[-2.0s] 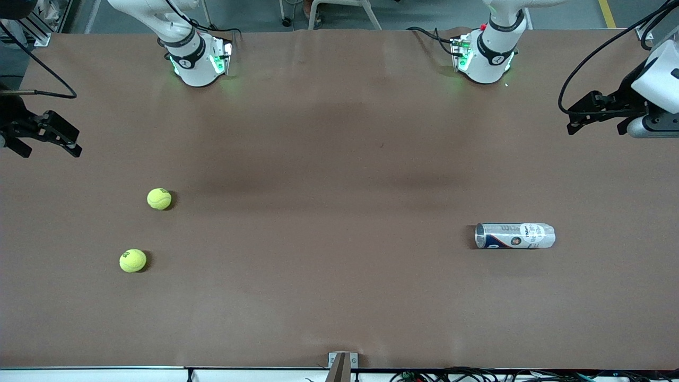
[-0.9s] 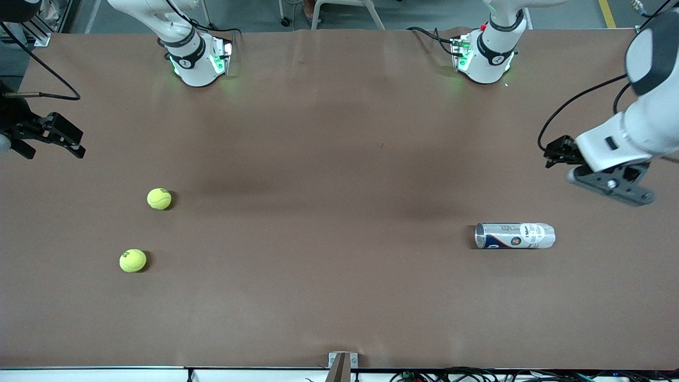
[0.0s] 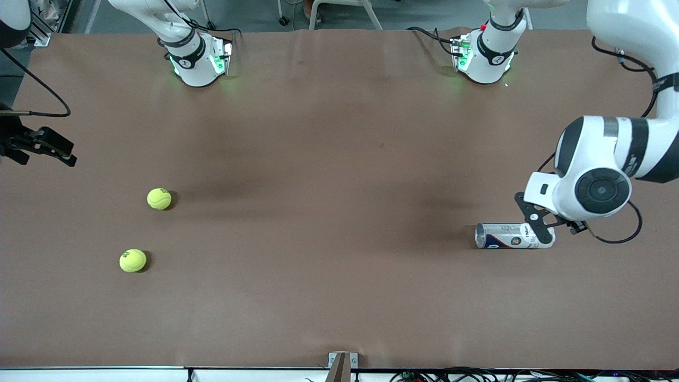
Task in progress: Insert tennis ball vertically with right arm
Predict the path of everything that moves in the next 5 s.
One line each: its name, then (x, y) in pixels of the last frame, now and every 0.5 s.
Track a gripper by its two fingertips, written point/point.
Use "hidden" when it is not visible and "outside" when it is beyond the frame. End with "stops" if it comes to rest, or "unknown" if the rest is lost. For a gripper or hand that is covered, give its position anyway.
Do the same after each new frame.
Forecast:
tennis ball can: (515, 236) (515, 236) (515, 236) (515, 236) (515, 236) (515, 236) (515, 236) (516, 239) (512, 240) (484, 239) (437, 229)
robot's left gripper: (546, 190)/(565, 220) (528, 199)/(538, 230) (529, 211)/(539, 242) (527, 215)/(536, 244) (521, 220)/(528, 248) (517, 221)/(523, 248) (518, 224)/(522, 247) (520, 228)/(523, 248) (516, 231)/(520, 249) (494, 234)/(495, 254) (453, 222)/(453, 242)
robot's right gripper: (29, 161)/(73, 163) (25, 162)/(68, 164) (33, 166)/(75, 168) (80, 175)/(115, 176) (107, 186)/(138, 188) (122, 190)/(152, 191) (125, 191)/(154, 192) (132, 191)/(160, 193) (135, 192)/(162, 194) (140, 192)/(166, 194) (143, 193)/(168, 195)

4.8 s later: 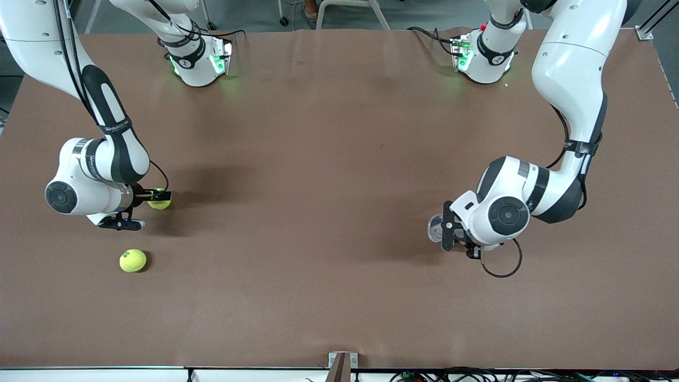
tennis ball can: (454, 233) (404, 221) (377, 218) (350, 215) (335, 211) (324, 207) stops
yellow tennis ball: (159, 198) (159, 198) (156, 198) (153, 197) (177, 196) (207, 194) (236, 191) (263, 188) (291, 185) (305, 186) (311, 188)
robot's left gripper: (467, 225)/(467, 245) (419, 210)/(420, 230) (389, 206)/(390, 227) (349, 206)/(348, 227) (329, 203)/(328, 224) (320, 202)/(318, 221) stops
robot's right gripper: (142, 192)/(167, 194) (143, 194)/(168, 196) (147, 194)/(166, 196) (147, 195)/(165, 196) (127, 198)/(145, 199) (187, 197)/(201, 196) (230, 187)/(245, 188) (264, 186)/(282, 191) (284, 181)/(302, 186) (300, 181)/(318, 185) (303, 181)/(322, 186)

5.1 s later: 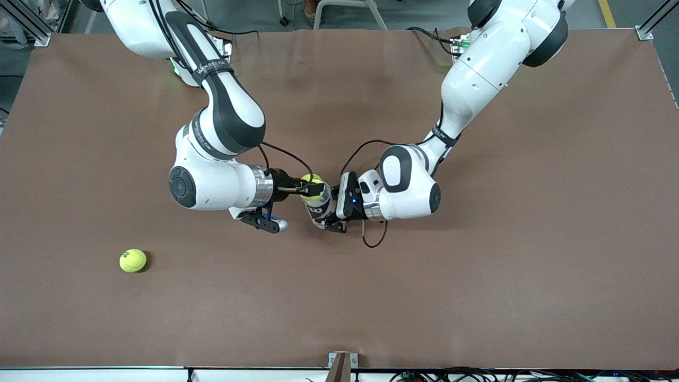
yellow tennis ball: (312, 188) (314, 193) (316, 199) (319, 208) hidden hidden hidden hidden hidden hidden hidden
yellow tennis ball: (133, 260) (133, 260) (133, 260) (133, 260) (133, 260) (133, 260) (133, 260) (133, 260) (135, 260) (158, 264) (200, 245)
robot's right gripper: (304, 182)/(322, 186) (296, 182)/(323, 189) (253, 201)/(279, 211) (161, 224)/(191, 229) (132, 242)/(165, 241) (99, 259)/(131, 253) (106, 268)/(137, 264) (112, 265)/(142, 259) (119, 264)/(143, 259) (128, 266)/(147, 261) (189, 256)/(208, 256)

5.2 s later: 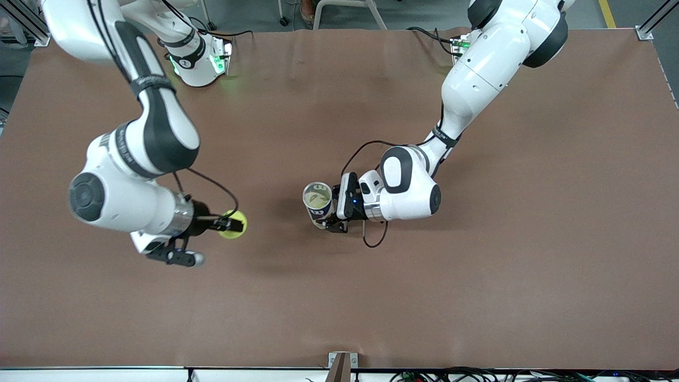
yellow tennis ball: (232, 224) (285, 194) (310, 185) (315, 192) (319, 199) stops
robot's left gripper: (322, 199)/(318, 221) (322, 199)/(318, 221) (322, 199)/(318, 221) (322, 199)/(318, 221) (322, 199)/(318, 221) (324, 197)/(320, 221) (332, 197)/(329, 224) (360, 203)/(360, 232) (398, 222)/(408, 250) (417, 237)/(437, 261) (454, 241)/(484, 259)
robot's right gripper: (221, 225)/(241, 228) (288, 182)/(308, 189) (299, 182)/(319, 190) (303, 189)/(322, 197) (290, 193)/(318, 207) (166, 192)/(198, 207) (54, 185)/(93, 194) outside/(22, 170) outside/(29, 171) outside/(37, 170) outside/(38, 168)

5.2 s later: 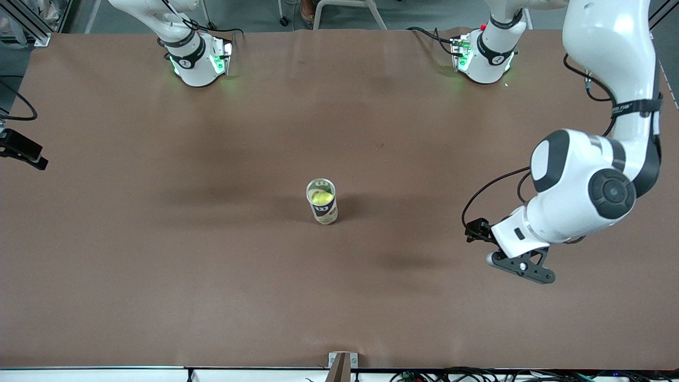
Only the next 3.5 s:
robot's left gripper: (469, 240)/(503, 252) (505, 221)/(546, 224) (574, 210)/(621, 207) (604, 140)/(656, 135) (569, 124)/(615, 122) (557, 125)/(601, 124) (554, 129)/(598, 129) (547, 128)/(591, 127)
robot's right gripper: outside/(44, 166) (6, 149)/(51, 151) stops

